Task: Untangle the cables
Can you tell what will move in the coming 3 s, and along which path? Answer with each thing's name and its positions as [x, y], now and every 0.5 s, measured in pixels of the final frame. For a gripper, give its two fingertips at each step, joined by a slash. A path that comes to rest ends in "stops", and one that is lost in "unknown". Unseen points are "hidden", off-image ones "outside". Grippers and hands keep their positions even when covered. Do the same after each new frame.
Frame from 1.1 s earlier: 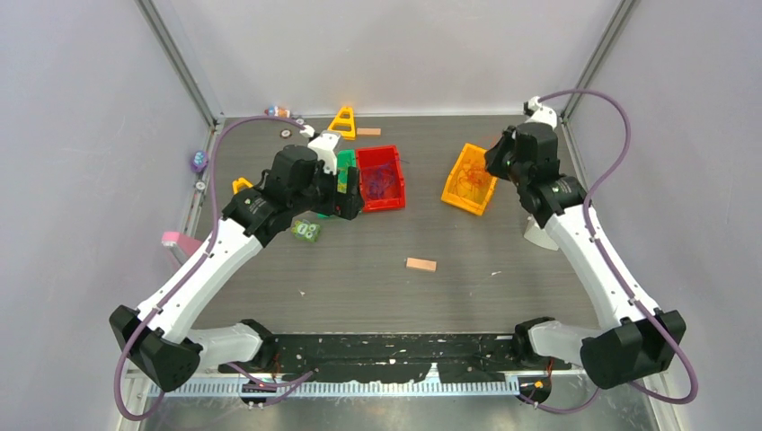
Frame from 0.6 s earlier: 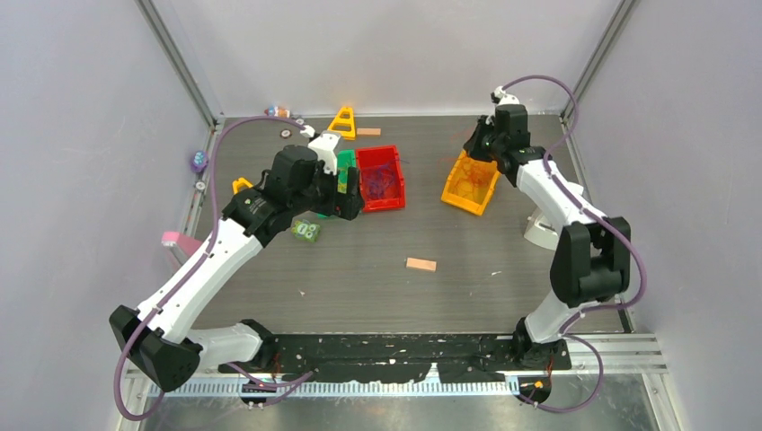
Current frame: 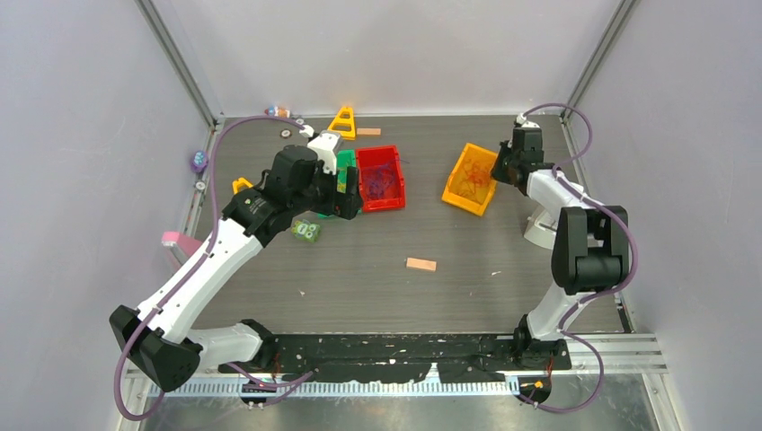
robot's left gripper: [330, 192]/[363, 201] [329, 194]/[362, 204] [320, 198]/[355, 207] [302, 217]/[337, 222] [280, 235]/[316, 237] [260, 231]/[296, 228] [248, 223]/[280, 217]
robot's right gripper: [492, 173]/[494, 173] [475, 175]/[477, 175] [468, 163]/[498, 166] [476, 156]/[510, 160] [480, 215]/[512, 216] [498, 211]/[532, 215] [497, 202]/[530, 205]

